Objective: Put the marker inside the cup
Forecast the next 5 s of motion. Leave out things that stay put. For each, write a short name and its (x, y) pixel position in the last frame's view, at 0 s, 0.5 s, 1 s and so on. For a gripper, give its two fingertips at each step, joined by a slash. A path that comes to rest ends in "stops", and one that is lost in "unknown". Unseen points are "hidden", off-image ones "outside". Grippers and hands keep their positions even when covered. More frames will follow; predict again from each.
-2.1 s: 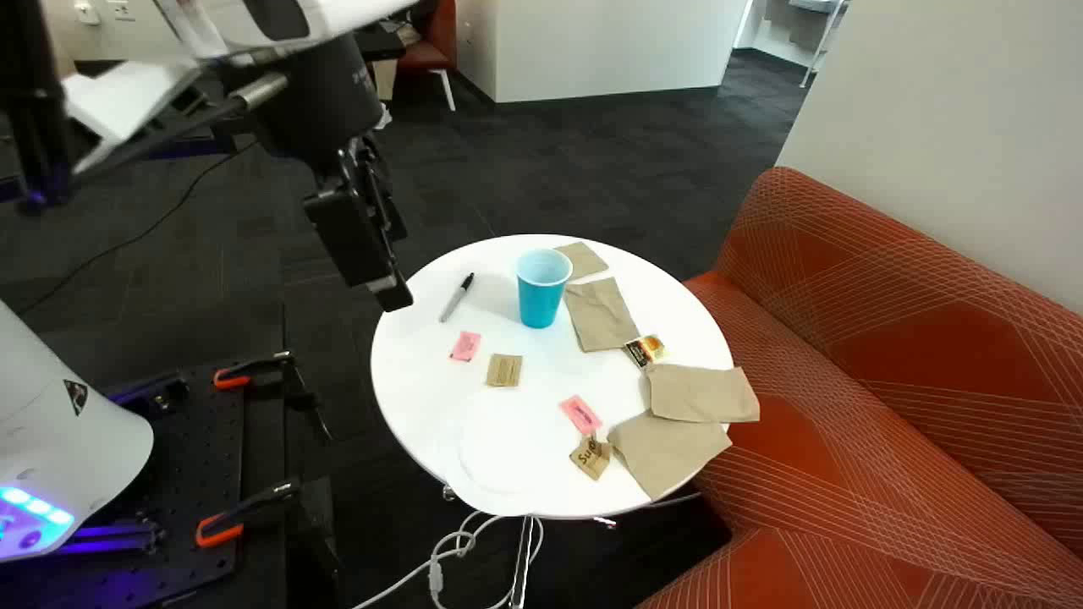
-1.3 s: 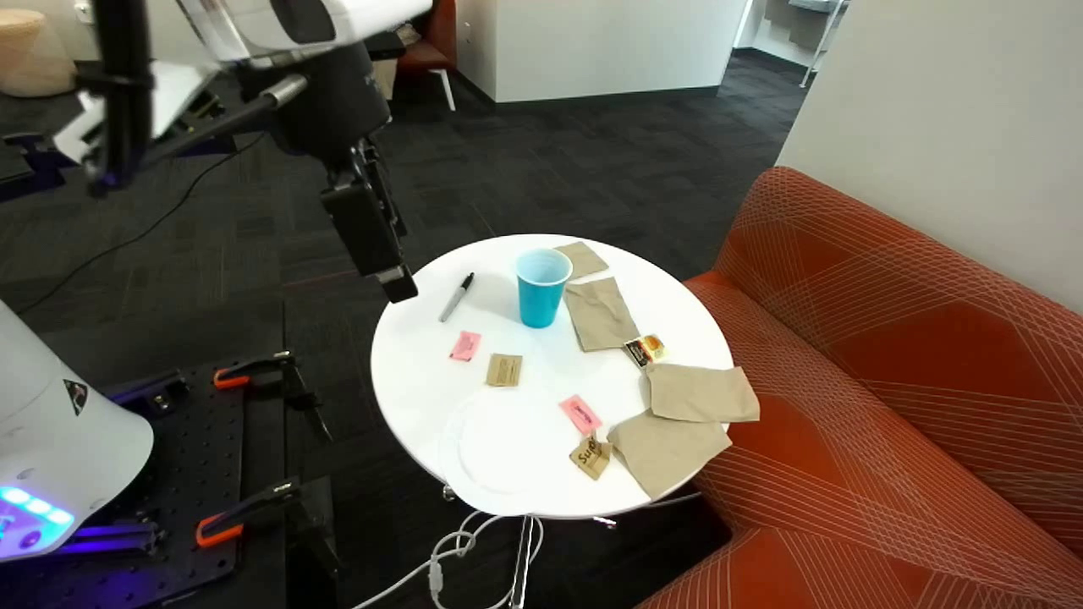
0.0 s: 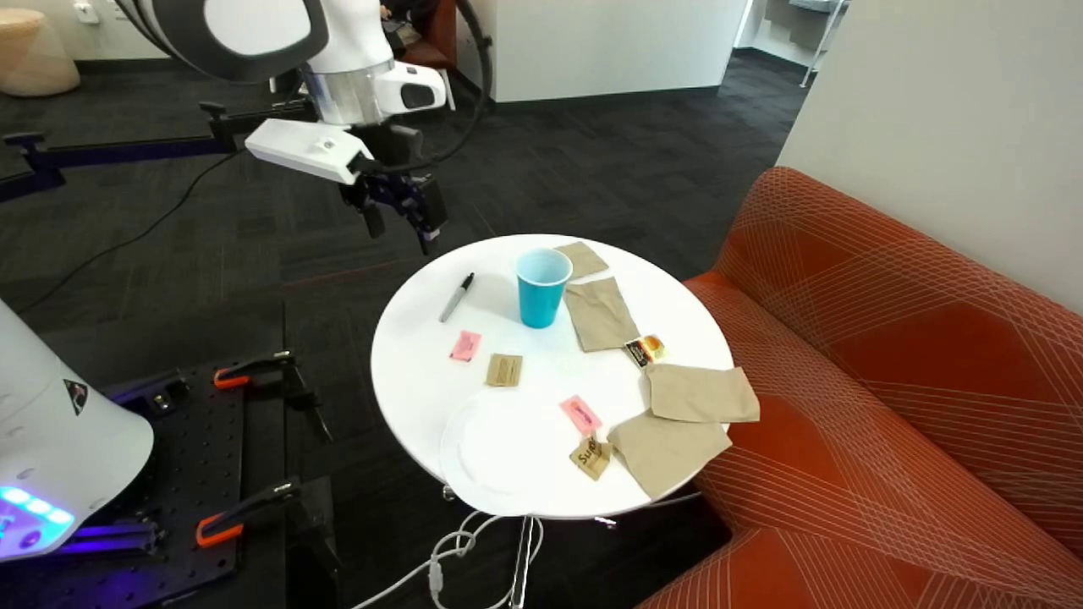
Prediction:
gray marker with black cap: (457, 298) (457, 298) (457, 298) (457, 298) (457, 298) (460, 298) (464, 272) (467, 245) (470, 218) (471, 192) (488, 190)
gripper: (432, 249)/(383, 233) (452, 265)/(401, 254) (470, 270)/(421, 261) (486, 278)/(440, 271) (495, 288)/(450, 280) (493, 291)/(466, 286) (488, 288)/(479, 286) (498, 266)/(489, 264) (491, 211)/(482, 210) (490, 188)/(482, 186) (511, 182)/(503, 182)

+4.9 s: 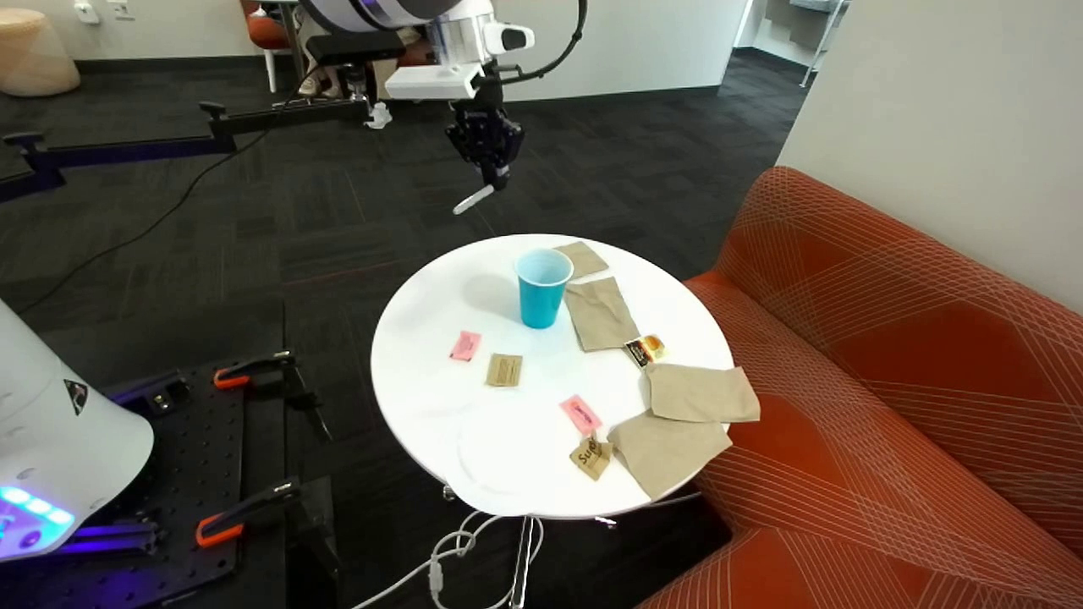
gray marker with black cap: (481, 195) (508, 179) (526, 164) (530, 154) (531, 154) (555, 130) (553, 134) (548, 163) (547, 191) (545, 223) (547, 242)
gripper: (502, 187)/(493, 187) (532, 164)/(526, 165) (547, 147)/(543, 148) (547, 136)/(546, 135) (545, 137)/(545, 136) (569, 104)/(570, 103) (558, 114)/(560, 113) (555, 142)/(557, 140) (554, 174)/(557, 172) (551, 208)/(554, 204) (553, 227)/(556, 222)

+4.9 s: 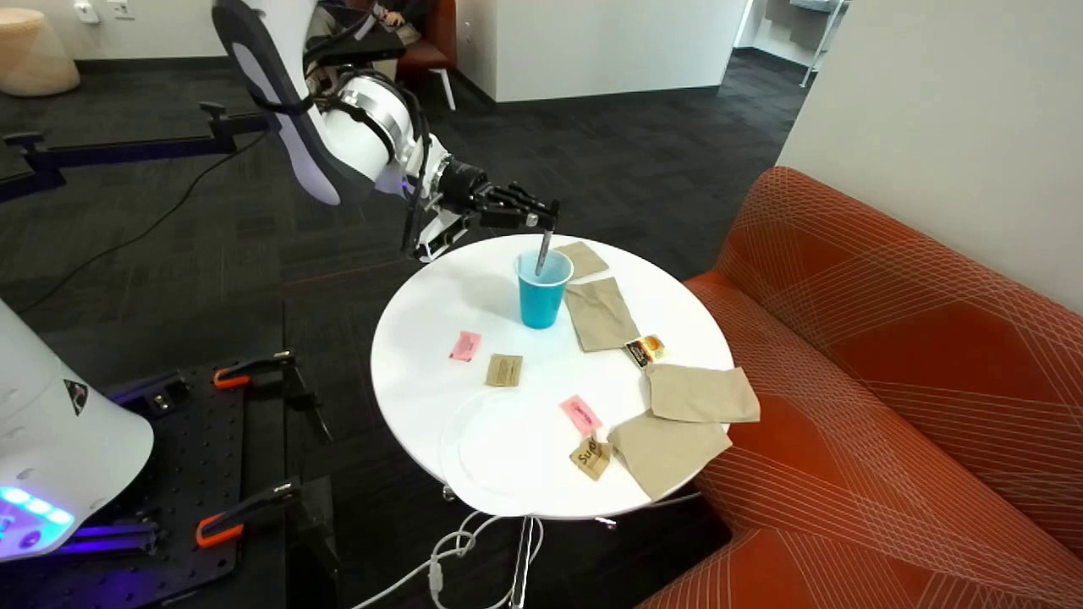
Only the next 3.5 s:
gray marker with black cap: (547, 240) (548, 254) (547, 269) (549, 289) stops
gripper: (553, 224)/(556, 220) (555, 238)/(559, 233) (554, 252)/(558, 248) (547, 252)/(559, 236) (539, 229)/(558, 206) (532, 209)/(555, 186) (538, 166)/(566, 142) unknown

